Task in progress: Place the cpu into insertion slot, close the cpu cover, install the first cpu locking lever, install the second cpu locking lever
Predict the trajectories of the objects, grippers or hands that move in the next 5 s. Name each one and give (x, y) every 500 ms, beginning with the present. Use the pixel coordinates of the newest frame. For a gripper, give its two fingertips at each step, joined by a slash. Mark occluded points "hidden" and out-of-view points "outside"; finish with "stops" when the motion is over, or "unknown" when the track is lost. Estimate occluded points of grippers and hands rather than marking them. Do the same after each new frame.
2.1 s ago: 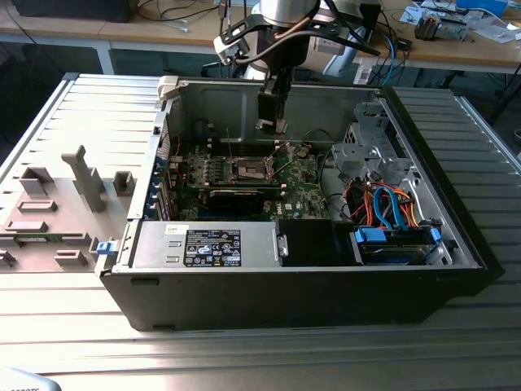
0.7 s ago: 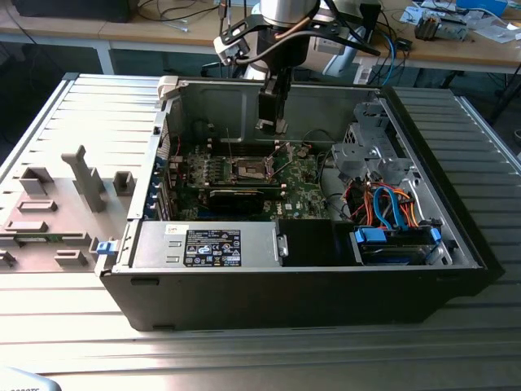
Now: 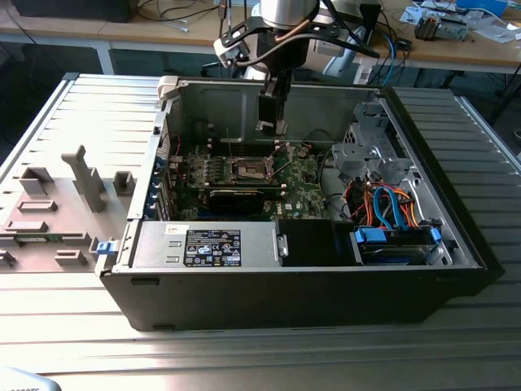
square silver CPU chip: (271, 127) (271, 127) (271, 127) (271, 128) (272, 129) (272, 129) (272, 129) (271, 129) (270, 136) (269, 140) (269, 140)
gripper: (269, 136)/(276, 122) (269, 136)/(275, 122) (269, 136)/(275, 122) (270, 136)/(275, 122) (271, 137)/(274, 122) (274, 138)/(272, 122) (273, 138)/(272, 122) (272, 138)/(271, 123) (272, 138)/(271, 123) (271, 150)/(270, 134) (271, 150)/(270, 135)

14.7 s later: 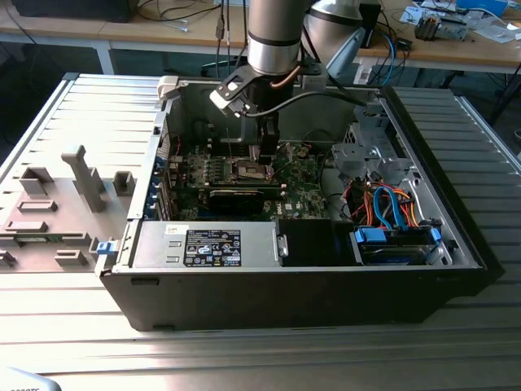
square silver CPU chip: (262, 153) (261, 154) (260, 154) (260, 155) (259, 156) (258, 157) (257, 158) (256, 160) stops
gripper: (265, 163)/(263, 148) (263, 164)/(260, 148) (263, 164)/(260, 149) (263, 164)/(260, 149) (262, 166)/(259, 151) (260, 167)/(258, 152) (259, 168)/(257, 153) (259, 169)/(257, 154) (257, 170)/(256, 155) stops

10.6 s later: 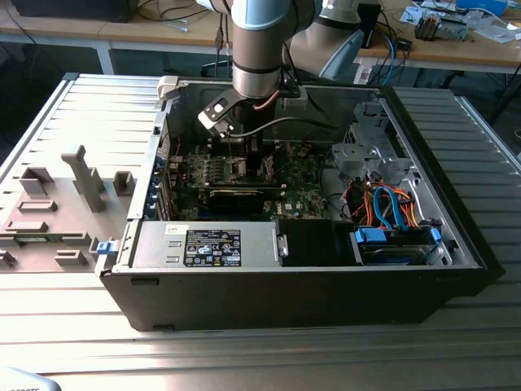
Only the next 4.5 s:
gripper: (252, 176)/(251, 159) (252, 172)/(251, 158) (251, 168)/(251, 164) (251, 168)/(251, 167) (252, 169)/(252, 168) (252, 168)/(252, 168) (253, 160)/(253, 160) (253, 151)/(253, 150) (254, 137)/(254, 137) (254, 135)/(254, 135)

